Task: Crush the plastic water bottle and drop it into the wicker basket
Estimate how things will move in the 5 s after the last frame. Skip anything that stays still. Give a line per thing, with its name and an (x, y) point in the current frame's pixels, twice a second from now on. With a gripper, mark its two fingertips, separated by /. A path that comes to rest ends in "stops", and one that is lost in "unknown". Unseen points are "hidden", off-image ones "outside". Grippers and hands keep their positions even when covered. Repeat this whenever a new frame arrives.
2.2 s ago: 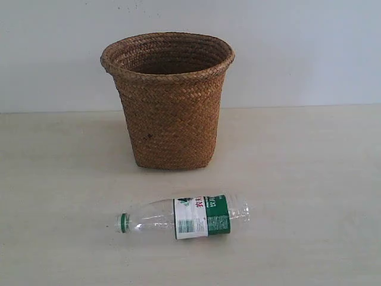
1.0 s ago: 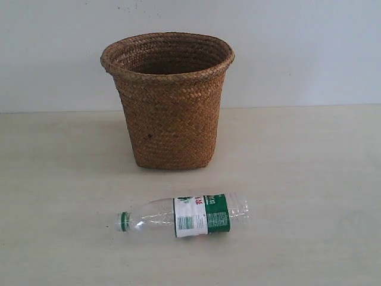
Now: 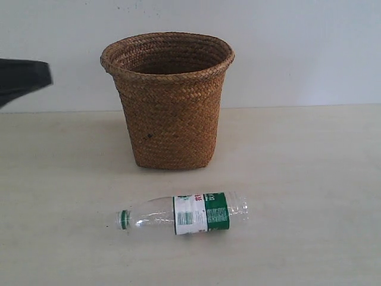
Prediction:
robot's left gripper: (53, 71)/(55, 71) (47, 54)/(49, 54) (55, 53)/(57, 54) (53, 43)/(55, 44) outside outside outside (58, 176)/(58, 179) (91, 188)/(92, 221) (110, 194)/(105, 228) (123, 201)/(120, 234)

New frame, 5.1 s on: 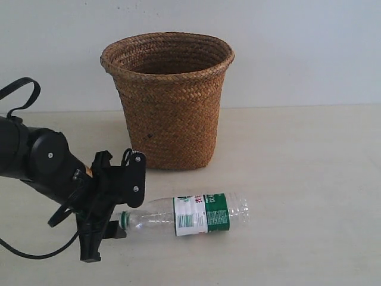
clear plastic water bottle: (185, 216) (186, 219) (187, 222) stops
robot's left gripper: (124, 202)/(121, 235) (134, 211)/(131, 244) (134, 213)/(131, 234) (135, 211)/(132, 232) stops
robot's right gripper: outside outside outside outside outside outside outside (315, 57)/(315, 58) (248, 154)/(249, 154) (242, 147)/(242, 147) (221, 147)/(221, 147)

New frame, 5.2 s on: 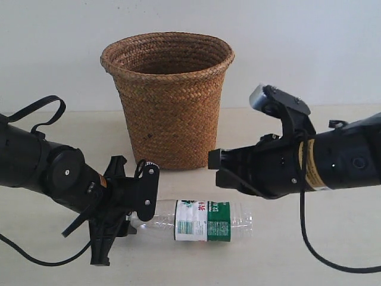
robot's right gripper: (216, 179)/(216, 179) (217, 202)/(217, 202) (219, 214)/(219, 214) (218, 227)/(218, 227) (217, 234)/(217, 234) (215, 228)/(215, 228) (189, 196)/(189, 196) (188, 210)/(188, 210) (183, 217)/(183, 217) (184, 194)/(184, 194) (188, 211)/(188, 211)

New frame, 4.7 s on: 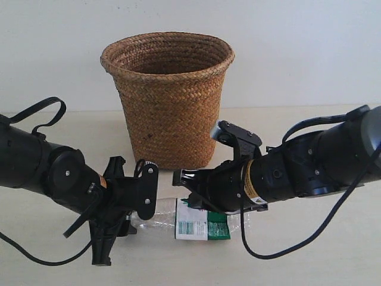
clear plastic water bottle: (188, 219) (185, 220) (184, 220) (186, 219) (188, 219) (188, 219) (188, 218) (188, 217) (188, 216) (184, 177) (177, 113)
robot's left gripper: (135, 210)/(132, 230) (134, 211)/(132, 232) (134, 211)/(131, 231) (134, 211)/(131, 231) (135, 210)/(133, 230) (135, 209)/(133, 230) (135, 209)/(133, 230) (135, 209)/(133, 230) (135, 209)/(133, 230) (136, 173)/(136, 194) (91, 137)/(93, 165)
robot's right gripper: (190, 198)/(190, 198) (188, 217)/(188, 217) (187, 218)/(187, 218) (187, 213)/(187, 213) (217, 171)/(217, 171) (302, 139)/(302, 139) (378, 173)/(378, 173) outside outside stops

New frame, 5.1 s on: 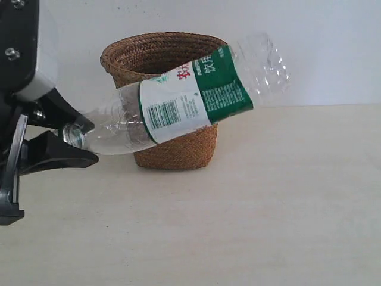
clear plastic water bottle: (176, 100) (165, 100) (163, 139) (184, 139) (173, 73) hidden hidden hidden hidden hidden hidden
robot's left gripper: (85, 126)/(87, 156) (100, 178)/(100, 202) (90, 149)/(90, 171) (111, 142)/(114, 162) outside/(69, 10) (76, 51)/(110, 82) (92, 159)/(94, 160) (98, 171)/(100, 173) outside outside outside

